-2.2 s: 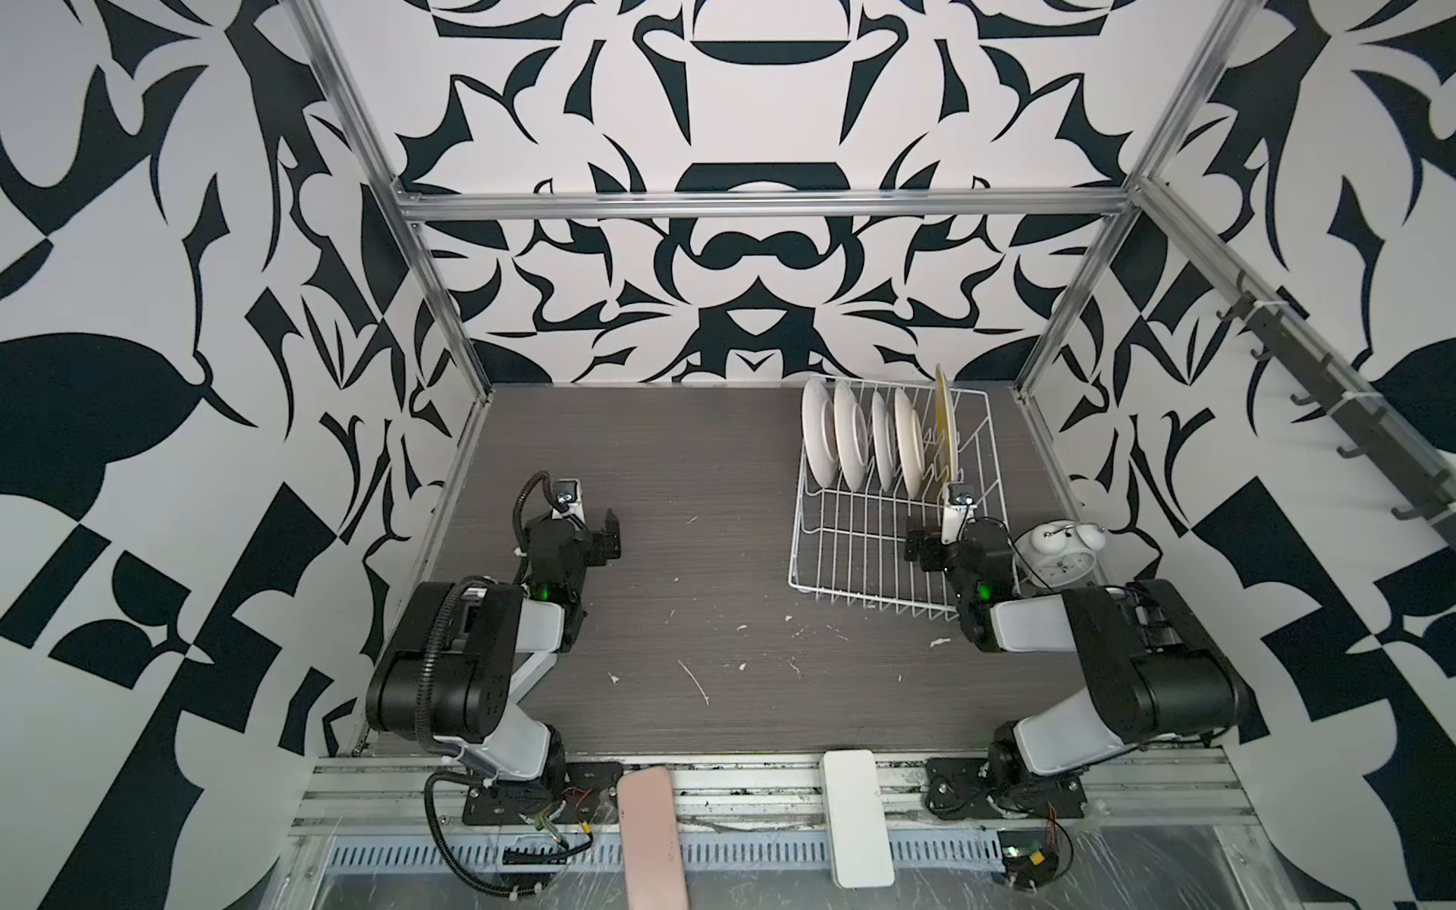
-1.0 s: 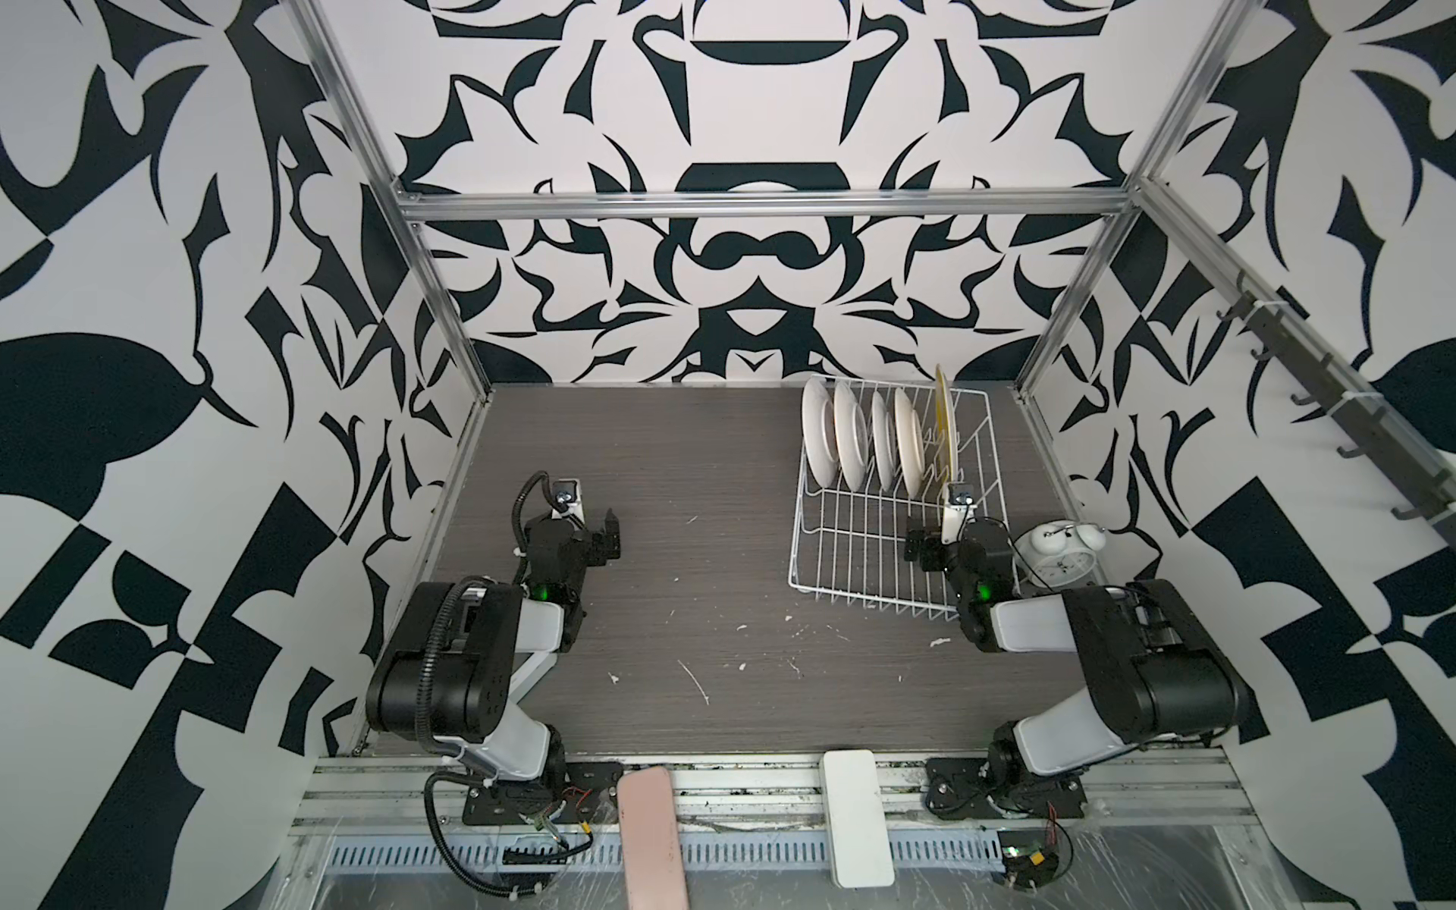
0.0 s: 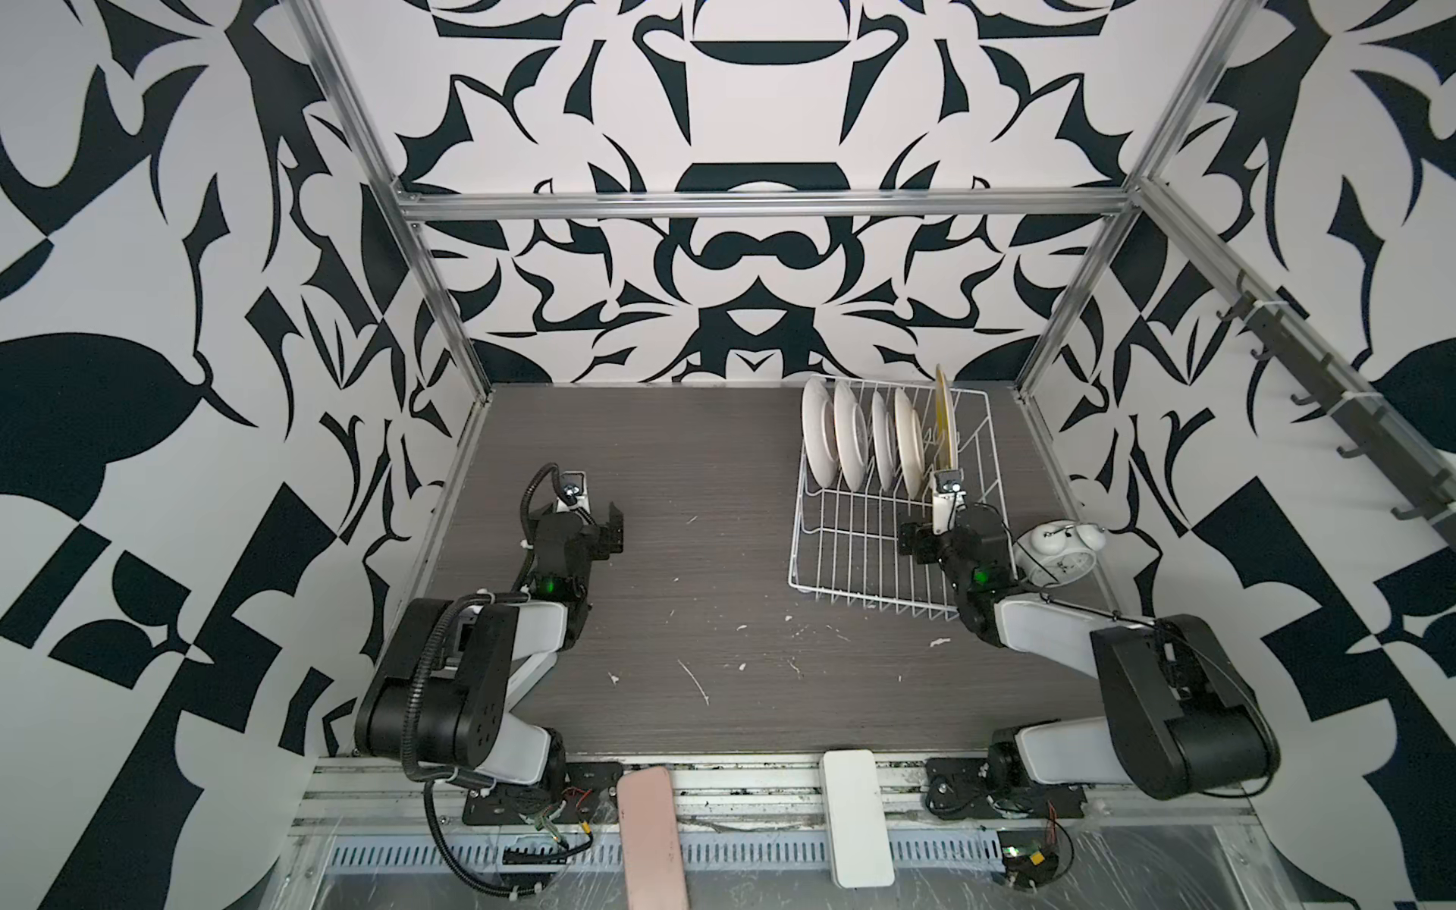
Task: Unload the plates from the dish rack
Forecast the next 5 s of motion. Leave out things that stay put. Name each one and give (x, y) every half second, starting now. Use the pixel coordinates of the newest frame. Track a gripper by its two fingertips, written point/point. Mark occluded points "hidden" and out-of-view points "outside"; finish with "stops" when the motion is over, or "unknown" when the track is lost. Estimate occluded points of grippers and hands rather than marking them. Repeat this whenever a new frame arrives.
yellow and white striped plate: (944, 432) (944, 432) (944, 432) (944, 432) (944, 432) (944, 432) (944, 432) (944, 432) (945, 431) (948, 427) (959, 406)
left gripper: (614, 500)/(614, 514) (631, 487)/(627, 499) (649, 477)/(642, 488) (676, 482)/(668, 494) (703, 487)/(694, 500) stops
right gripper: (901, 514)/(908, 526) (907, 483)/(915, 494) (914, 457)/(924, 467) (922, 454)/(937, 457) (931, 450)/(951, 448) (932, 449)/(951, 447) (934, 448)/(950, 446) (938, 445)/(949, 445) (940, 443)/(949, 443) (943, 439)/(952, 439) (952, 421)/(961, 421)

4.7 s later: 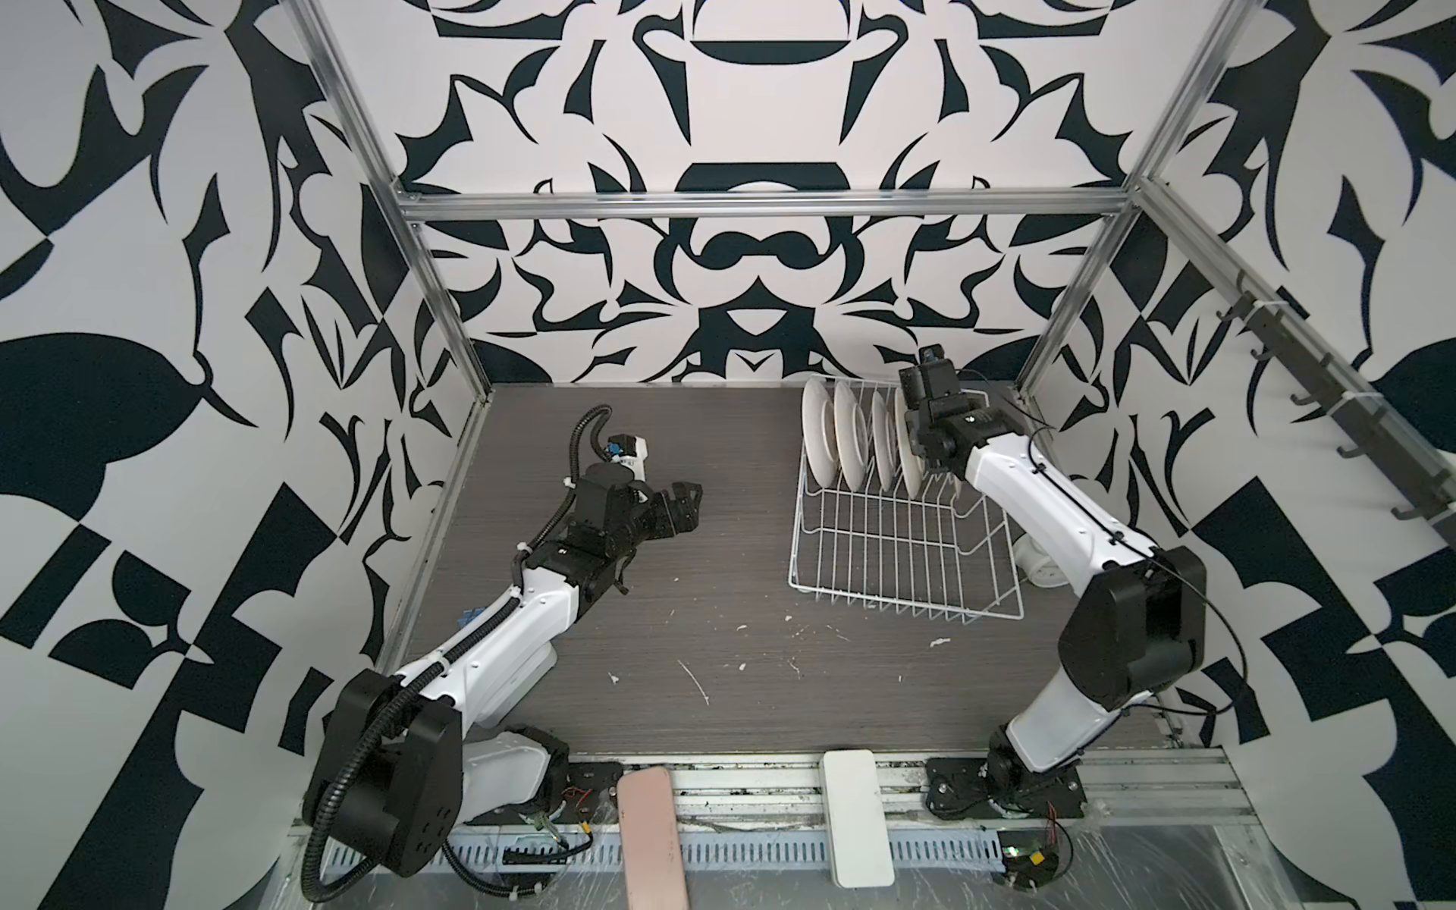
yellow and white striped plate: (951, 421) (965, 396) (942, 373) (883, 370) (803, 403) (785, 409) (771, 412) (757, 415) (739, 422) (729, 430) (728, 434)
left gripper: (703, 482)/(694, 496) (703, 482)/(694, 496) (705, 482)/(696, 496) (710, 473)/(700, 491) (714, 464)/(703, 485) (713, 455)/(702, 476) (708, 447)/(697, 468) (696, 440)/(685, 460) (677, 430)/(668, 448) stops
right gripper: (946, 435)/(955, 435) (955, 412)/(965, 412) (965, 389)/(971, 394) (914, 390)/(920, 396) (840, 414)/(846, 421) (823, 418)/(830, 425) (810, 421)/(817, 428) (800, 423)/(806, 430) (785, 429)/(790, 436) (777, 435)/(782, 442) (772, 433)/(780, 447)

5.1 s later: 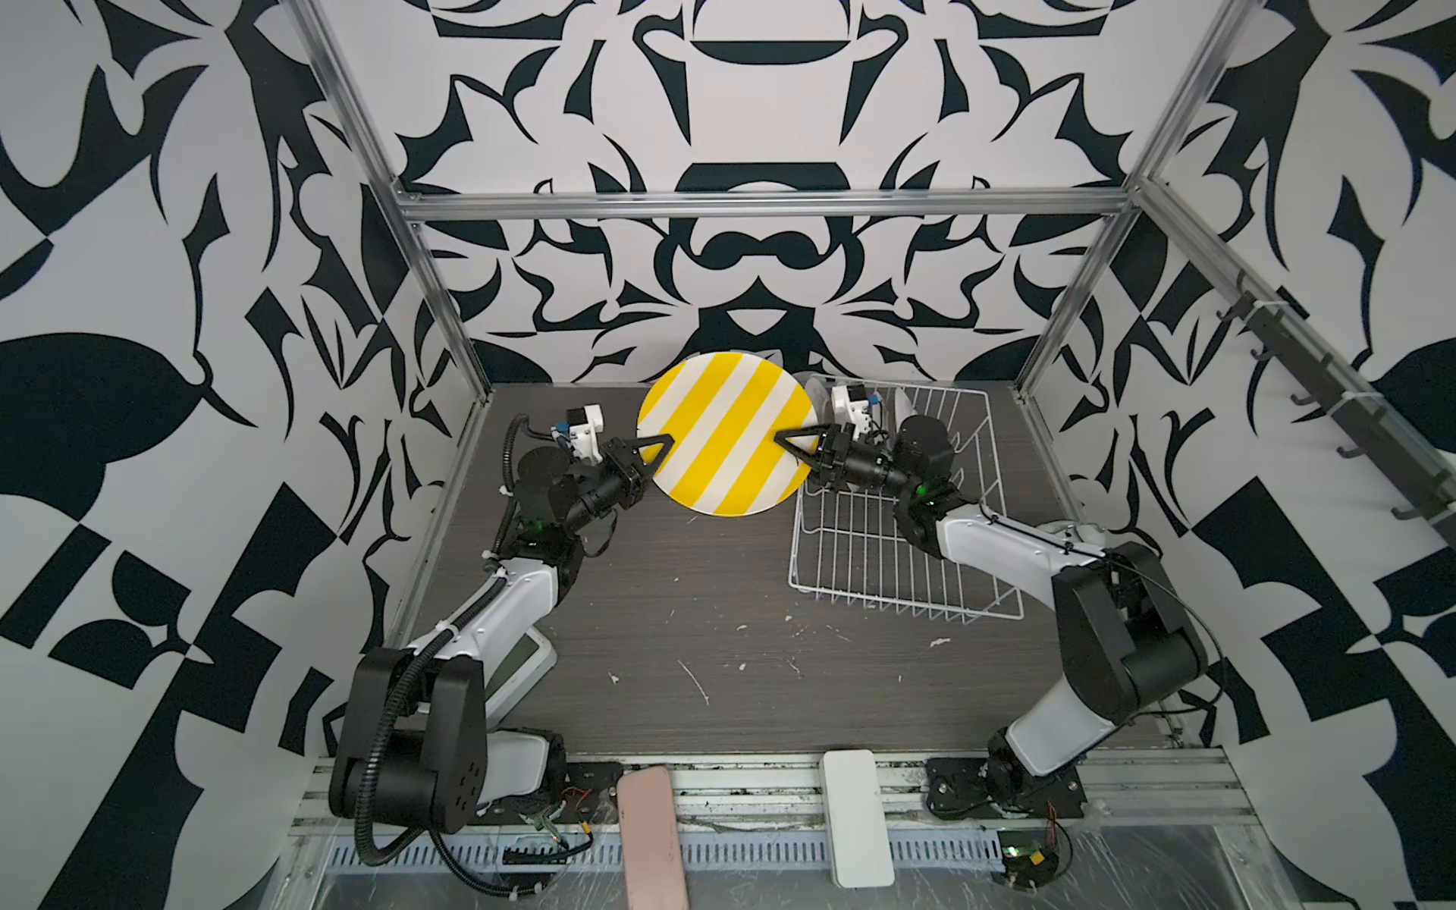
yellow and white striped plate: (728, 435) (678, 433) (627, 431) (585, 432) (575, 440) (566, 448) (559, 455) (559, 461) (558, 467) stops
left gripper: (676, 437)/(669, 444) (629, 442)/(623, 449) (581, 447)/(578, 453) (542, 452)/(540, 459) (535, 459)/(532, 467) (528, 467)/(524, 475) (523, 473)/(519, 482) (523, 478)/(519, 486) stops
right gripper: (771, 432)/(780, 448) (774, 431)/(784, 449) (778, 429)/(788, 450) (781, 429)/(793, 451) (787, 435)/(798, 456) (793, 442)/(804, 461) (797, 448)/(808, 466) (797, 454)/(809, 470) (798, 460)/(810, 475) stops

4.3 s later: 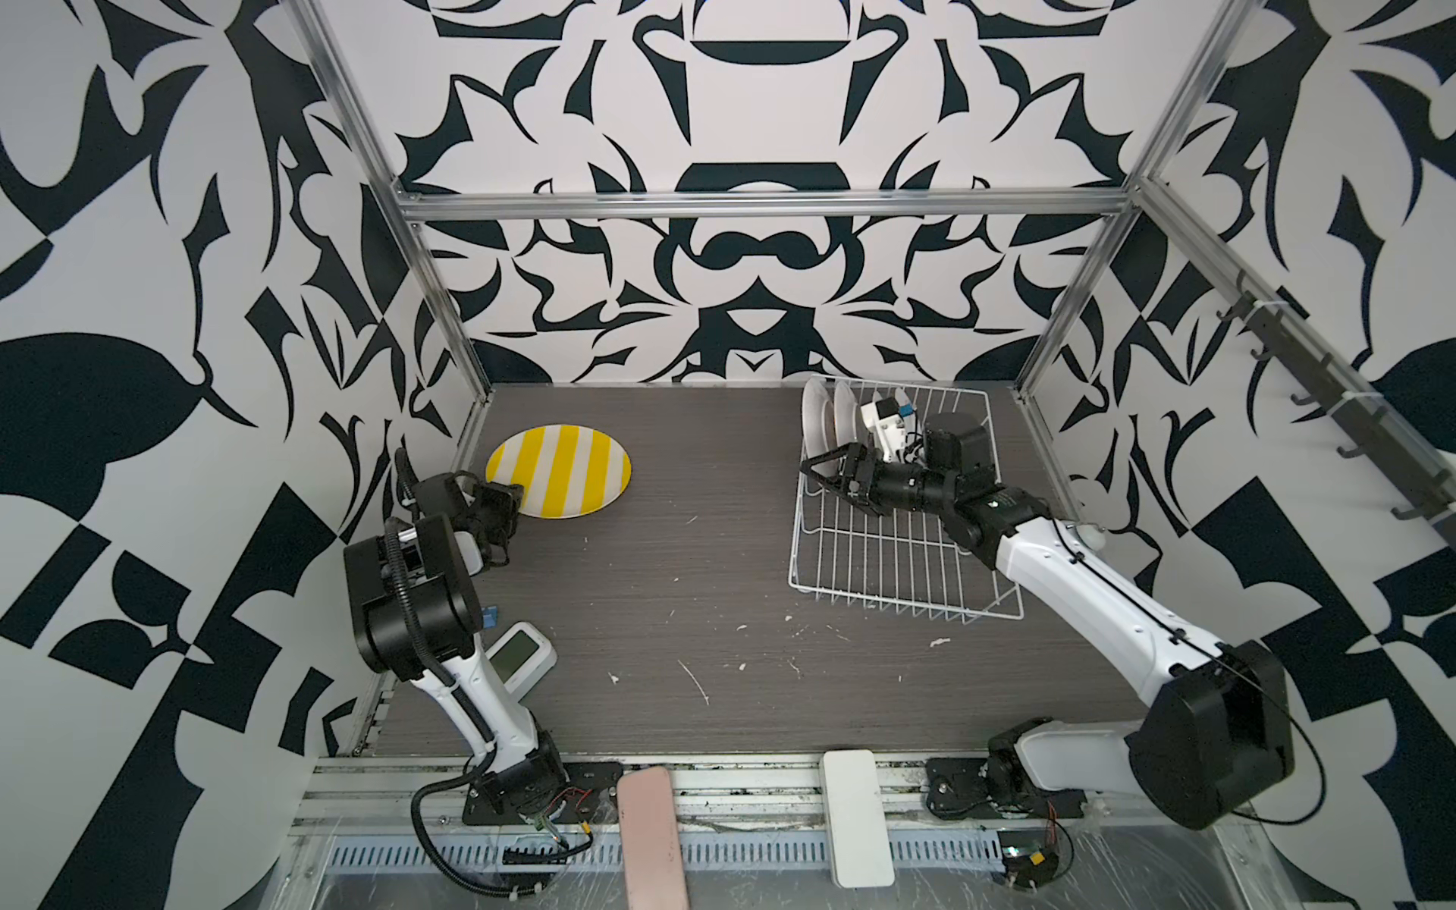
left gripper: (523, 487)/(519, 494) (522, 486)/(517, 495) (520, 485)/(515, 497) (525, 482)/(521, 497) (554, 472)/(554, 491) (583, 462)/(587, 486) (615, 493)/(615, 518) (645, 526)/(640, 550) (656, 523)/(653, 547) stops
right gripper: (798, 464)/(810, 478) (804, 466)/(816, 479) (810, 467)/(821, 481) (820, 469)/(831, 483) (847, 471)/(858, 486) (875, 473)/(884, 489) (808, 461)/(821, 473) (730, 449)/(749, 458) (766, 449)/(787, 453) (824, 450)/(844, 447) (851, 450)/(871, 446)

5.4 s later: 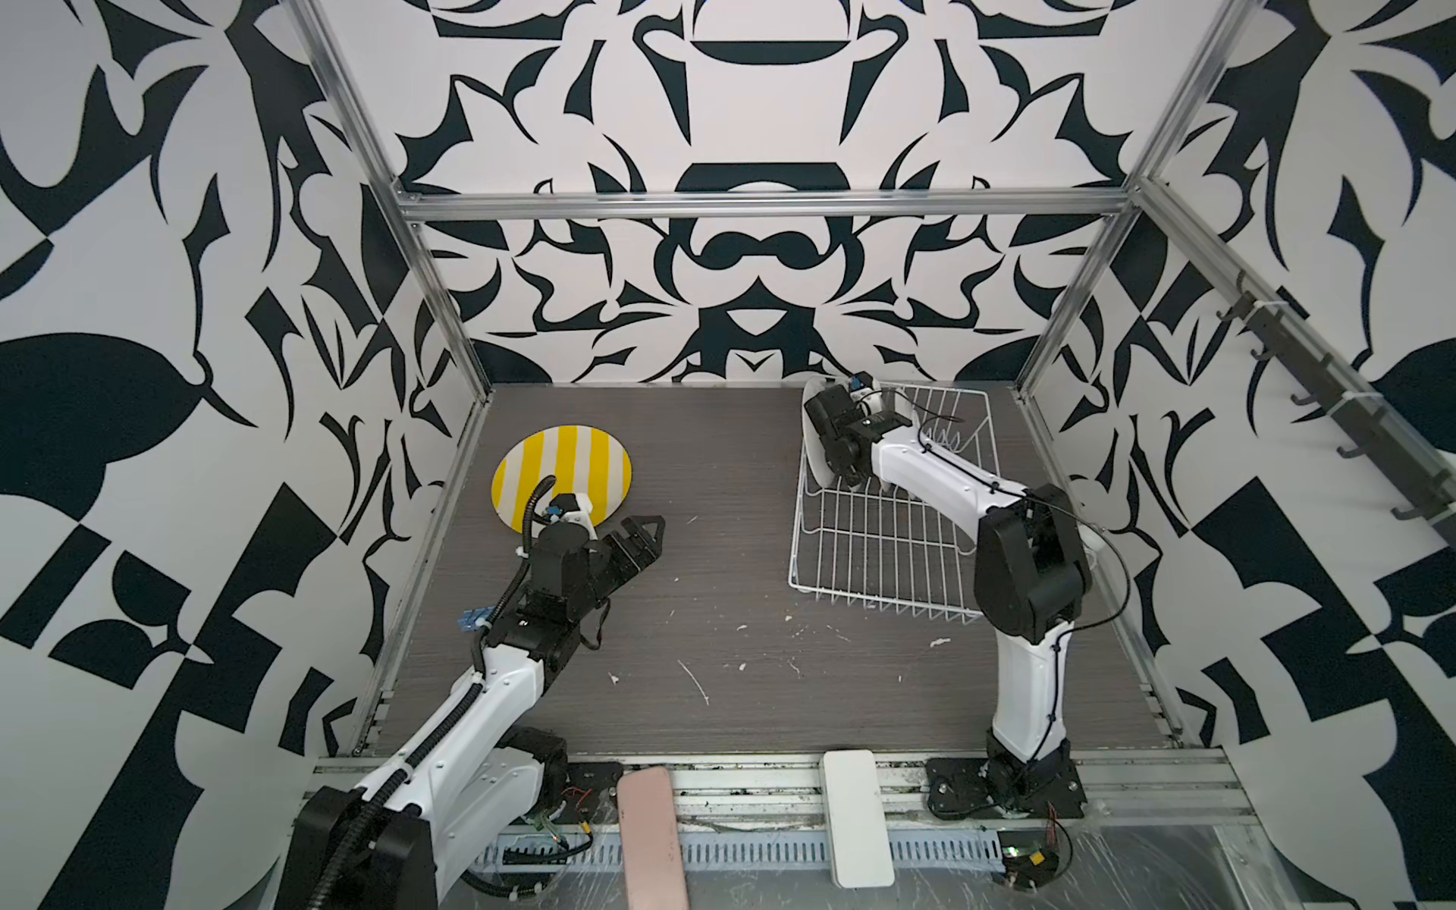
white plate with green rim: (908, 441) (908, 441) (908, 441) (908, 441) (908, 441) (908, 440) (908, 438) (908, 432) (905, 419) (863, 426) (803, 443)
left gripper: (664, 514)/(662, 539) (664, 513)/(662, 538) (664, 511)/(662, 536) (664, 510)/(662, 535) (666, 510)/(663, 535) (668, 511)/(665, 536) (670, 512)/(667, 537) (671, 513)/(668, 538) (674, 513)/(670, 539) (681, 506)/(675, 534) (690, 496)/(680, 525)
right gripper: (862, 450)/(883, 446) (877, 449)/(897, 444) (888, 448)/(907, 445) (895, 448)/(909, 446) (898, 448)/(908, 446) (899, 447)/(908, 445) (899, 445)/(908, 442) (899, 441)/(908, 438) (897, 432)/(906, 431) (865, 436)/(874, 438) (819, 448)/(826, 454)

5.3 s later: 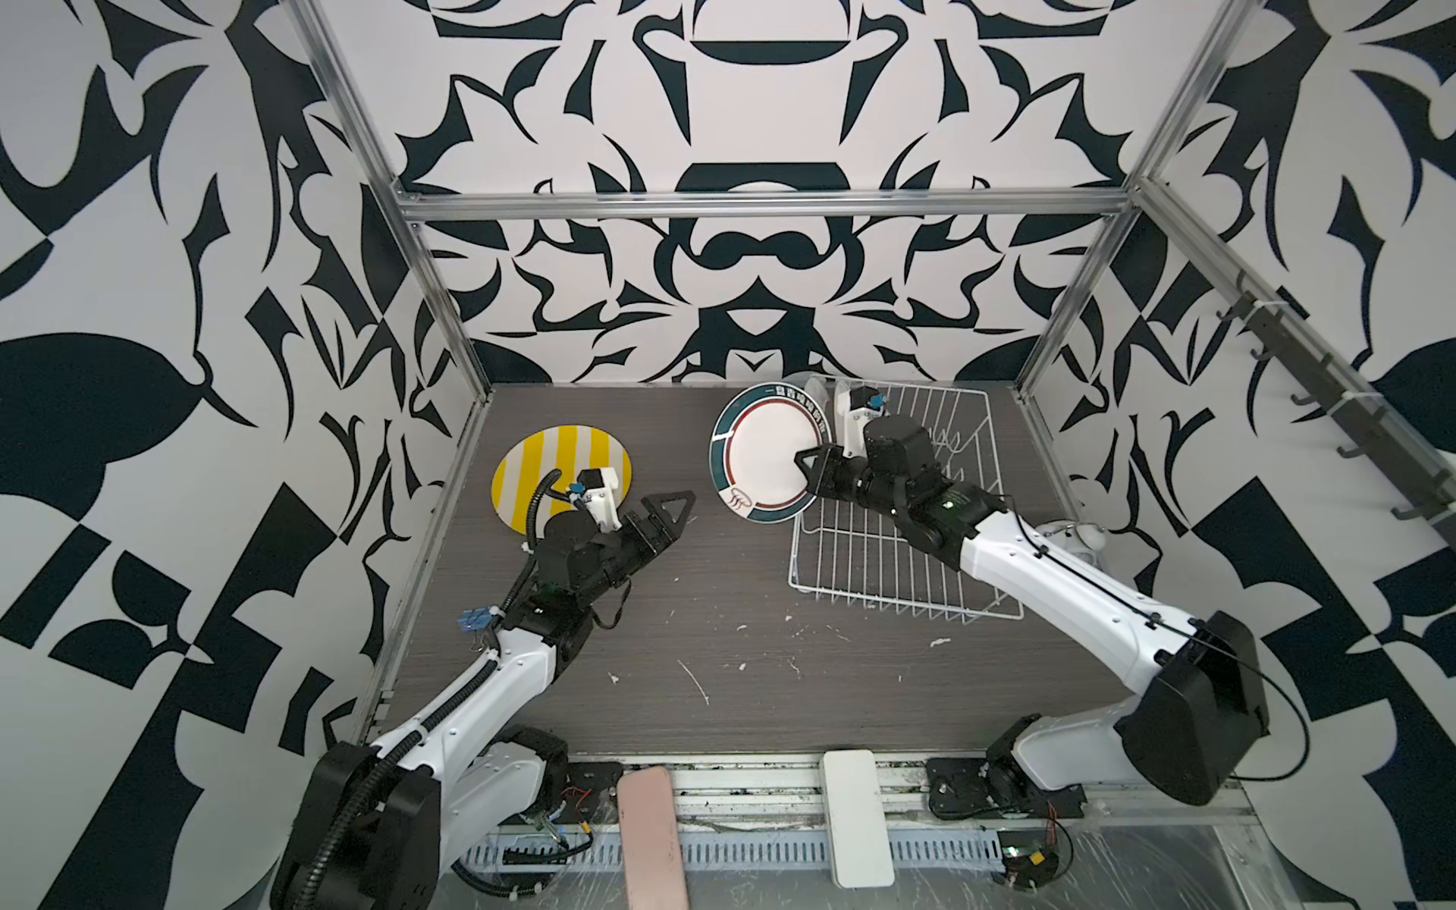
white plate with green rim: (771, 453) (750, 463) (744, 468) (740, 473) (735, 478) (729, 483) (725, 485) (716, 474) stops
left gripper: (694, 491)/(683, 521) (702, 485)/(691, 506) (705, 485)/(694, 503) (703, 487)/(696, 499) (697, 491)/(691, 501) (691, 495)/(686, 504) (688, 497)/(684, 506) (682, 485)/(679, 493) stops
right gripper: (794, 455)/(801, 462) (773, 466)/(779, 472) (769, 471)/(776, 477) (765, 473)/(772, 482) (765, 461)/(774, 475) (766, 447)/(777, 466) (783, 435)/(792, 455) (801, 436)/(808, 457) (814, 437)/(819, 457) (828, 441)/(833, 462) (833, 453)/(840, 471)

